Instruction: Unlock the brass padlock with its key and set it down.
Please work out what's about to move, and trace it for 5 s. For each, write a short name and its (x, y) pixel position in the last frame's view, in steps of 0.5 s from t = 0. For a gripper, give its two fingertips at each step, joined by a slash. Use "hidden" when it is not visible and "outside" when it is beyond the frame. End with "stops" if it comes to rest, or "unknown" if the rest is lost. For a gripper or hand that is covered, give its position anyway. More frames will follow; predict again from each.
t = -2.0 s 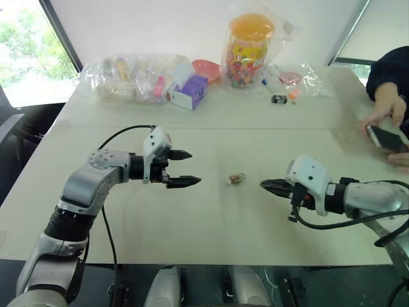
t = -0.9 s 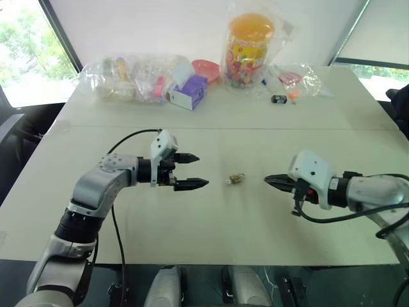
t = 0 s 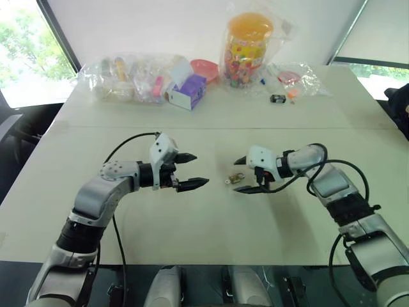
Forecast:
brass padlock: (236, 178) (235, 176) (233, 169) (230, 164) (228, 159) (227, 155) (229, 150) stops
small silver key: (228, 182) (226, 177) (223, 169) (221, 164) (218, 159) (217, 154) (219, 150) stops
left gripper: (197, 157)/(210, 180) (197, 155)/(210, 178) (200, 148)/(213, 169) (207, 151)/(215, 164) (214, 154)/(218, 159) (219, 151)/(219, 154) (217, 143)/(217, 147) (206, 143)/(207, 145) (205, 146)/(213, 153) (211, 149)/(216, 153) (212, 149)/(218, 154)
right gripper: (233, 164)/(233, 190) (231, 169)/(233, 181) (228, 164)/(226, 170) (225, 158)/(224, 167) (223, 153)/(222, 164) (222, 148)/(222, 160) (224, 143)/(225, 156) stops

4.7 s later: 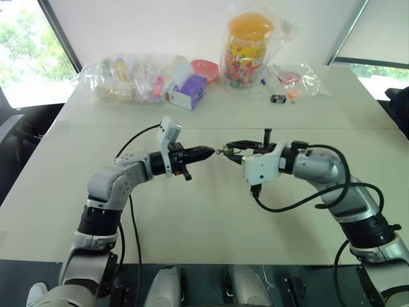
brass padlock: (231, 151) (231, 150) (231, 150) (230, 151) (231, 154) (230, 156) (229, 155) (229, 154) (226, 155) (219, 158) (219, 159)
left gripper: (213, 150)/(215, 151) (211, 148)/(219, 156) (217, 149)/(223, 154) (221, 152)/(223, 154) (222, 155)/(222, 157) (216, 154)/(223, 161) (217, 152)/(228, 159) (223, 152)/(231, 156) (222, 154)/(225, 157) (214, 157)/(217, 161) (215, 158)/(218, 161)
right gripper: (226, 144)/(226, 156) (226, 144)/(226, 156) (226, 144)/(226, 156) (226, 145)/(226, 157) (226, 148)/(227, 159) (225, 150)/(226, 161) (224, 149)/(225, 161) (224, 148)/(225, 161) (228, 143)/(227, 164) (237, 135)/(233, 164) (232, 146)/(229, 162)

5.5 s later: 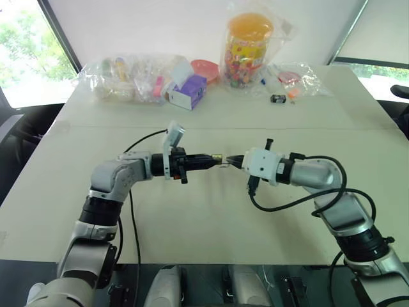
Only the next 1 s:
brass padlock: (219, 161) (227, 170) (234, 178)
left gripper: (216, 158)/(219, 161) (223, 166)/(226, 169) (229, 174)/(235, 179)
right gripper: (226, 157)/(226, 160) (242, 163)/(241, 165) (255, 165)/(254, 168)

